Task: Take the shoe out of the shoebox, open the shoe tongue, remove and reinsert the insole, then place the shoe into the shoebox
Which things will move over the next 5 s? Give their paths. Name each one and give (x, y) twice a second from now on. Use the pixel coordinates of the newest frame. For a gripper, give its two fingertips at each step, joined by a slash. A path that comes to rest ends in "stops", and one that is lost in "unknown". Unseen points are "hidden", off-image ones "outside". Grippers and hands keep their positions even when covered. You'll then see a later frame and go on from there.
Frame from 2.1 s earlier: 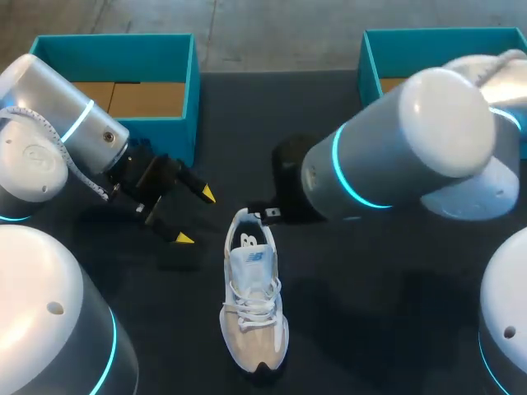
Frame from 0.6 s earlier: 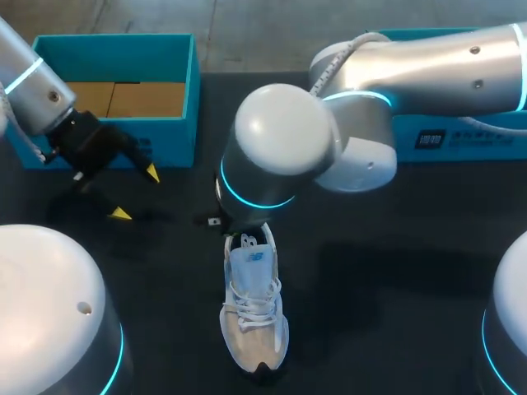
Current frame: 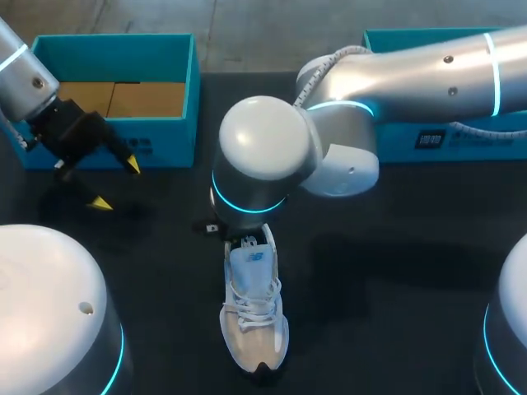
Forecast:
robot's right gripper: (229, 239)/(229, 239) (233, 238)/(233, 238) (236, 239)/(236, 239) (245, 236)/(245, 236) (245, 236)/(245, 236) (241, 238)/(241, 238) (242, 248)/(242, 248) (245, 241)/(245, 241) (248, 243)/(248, 243) (246, 245)/(246, 245) (246, 254)/(246, 254)

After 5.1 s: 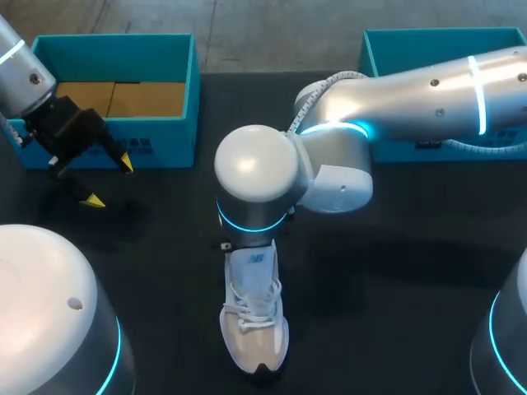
robot's right gripper: (248, 256)/(248, 256) (249, 265)/(249, 265) (249, 252)/(249, 252) (250, 252)/(256, 251) (249, 261)/(262, 259) (237, 266)/(273, 262) (233, 272)/(278, 267) (231, 282)/(274, 276) (234, 286)/(272, 279) (233, 281)/(269, 272) (236, 295)/(267, 285)

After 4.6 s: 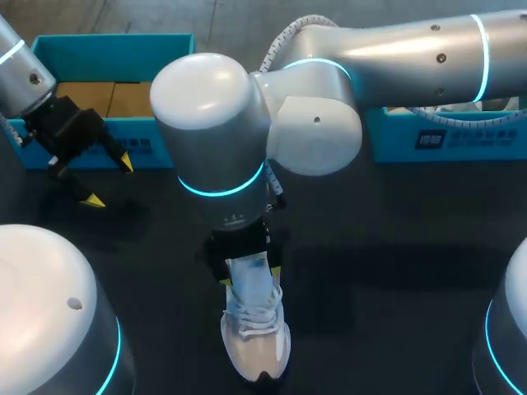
robot's right gripper: (233, 283)/(269, 274) (235, 298)/(265, 288) (238, 289)/(256, 283) (242, 306)/(259, 298) (240, 290)/(250, 287) (248, 282)/(253, 281) (245, 287)/(250, 286) (237, 298)/(243, 297) (245, 290)/(250, 289) (243, 274)/(255, 271) (243, 272)/(257, 269)

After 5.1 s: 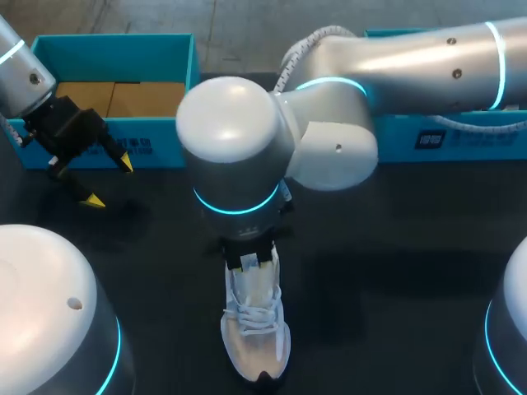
robot's right gripper: (242, 268)/(258, 265) (227, 257)/(267, 241) (226, 251)/(260, 215) (235, 252)/(262, 214) (248, 247)/(258, 203) (244, 237)/(247, 194) (246, 237)/(246, 196) (248, 242)/(247, 203) (247, 241)/(246, 204) (249, 245)/(247, 209) (252, 243)/(250, 220)

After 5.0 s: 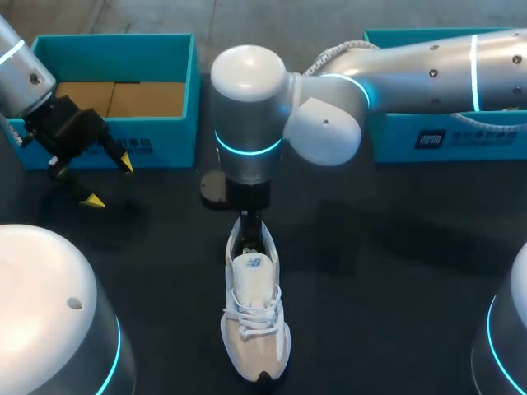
white and beige sneaker: (255, 301) (256, 299) (265, 278) (287, 225) (298, 223) (313, 207) (345, 173) (355, 153) (365, 133) (386, 101) (408, 62)
robot's left gripper: (127, 173)/(103, 204) (127, 173)/(103, 204) (127, 173)/(103, 204) (127, 173)/(103, 204) (127, 173)/(103, 204) (112, 158)/(96, 190) (89, 142)/(92, 169) (74, 129)/(81, 156) (70, 130)/(83, 154) (51, 127)/(81, 141) (21, 122)/(63, 125)
robot's right gripper: (252, 243)/(250, 220) (251, 236)/(251, 231) (263, 208)/(263, 202) (288, 160)/(288, 153) (296, 157)/(296, 150) (307, 140)/(307, 134) (335, 112)/(334, 106) (353, 90)/(352, 84) (355, 89)/(355, 83) (384, 51)/(383, 45) (402, 20)/(401, 15)

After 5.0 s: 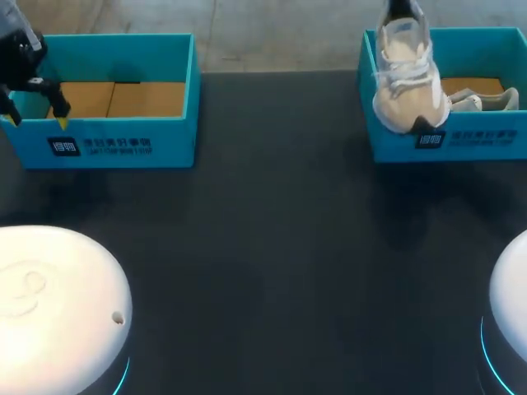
white and beige sneaker: (408, 62) (413, 43) (415, 40) (416, 38) (442, 18) (452, 12) (461, 7) (466, 10) (468, 11) (465, 11) (461, 10)
robot's left gripper: (21, 122)/(63, 125) (14, 116)/(57, 118) stops
robot's right gripper: (402, 20)/(401, 15) (411, 10)/(411, 6) (411, 10)/(410, 5) (416, 7)/(415, 2) outside outside outside outside (520, 2)/(525, 0) outside outside

